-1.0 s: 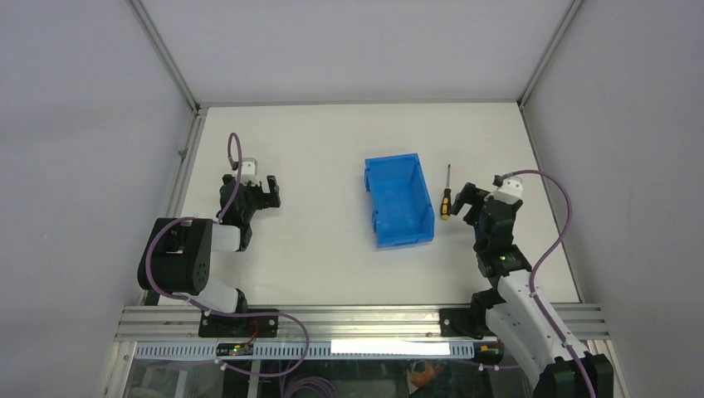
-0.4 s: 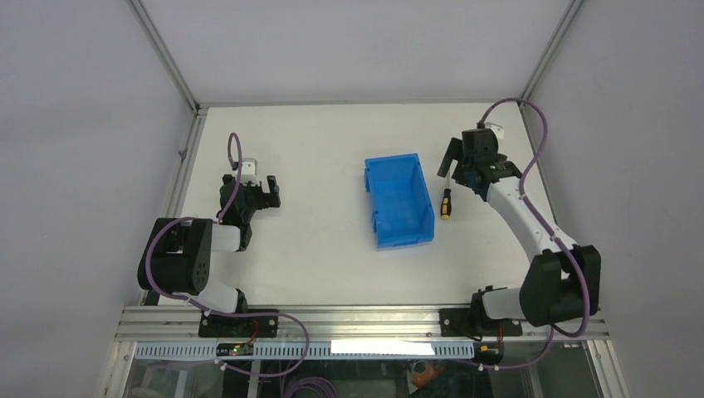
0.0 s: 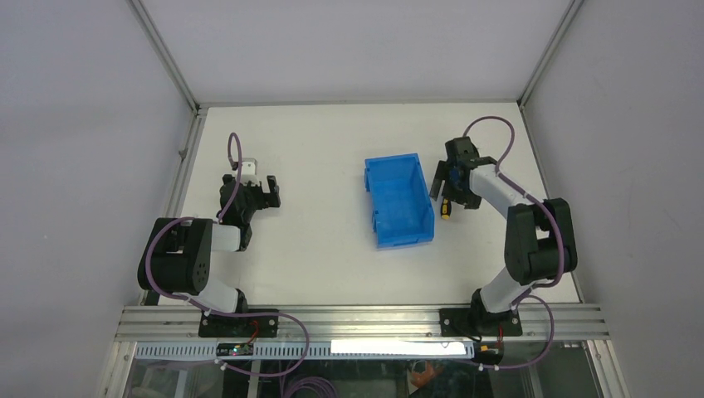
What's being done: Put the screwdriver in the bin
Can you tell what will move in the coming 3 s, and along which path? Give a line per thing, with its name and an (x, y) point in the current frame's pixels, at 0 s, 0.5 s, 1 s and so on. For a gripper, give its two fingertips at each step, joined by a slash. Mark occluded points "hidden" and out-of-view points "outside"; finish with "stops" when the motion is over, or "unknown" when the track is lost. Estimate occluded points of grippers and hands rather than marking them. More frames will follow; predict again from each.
screwdriver with black and yellow handle: (447, 195) (447, 195) (463, 153) (421, 163) (407, 194) (398, 208) (396, 209)
robot's right gripper: (438, 198)/(464, 206) (446, 207)/(449, 208) (460, 169)/(467, 171) (416, 177)/(424, 177) (401, 215)/(408, 215) (396, 224)/(403, 224) (379, 200)/(410, 200)

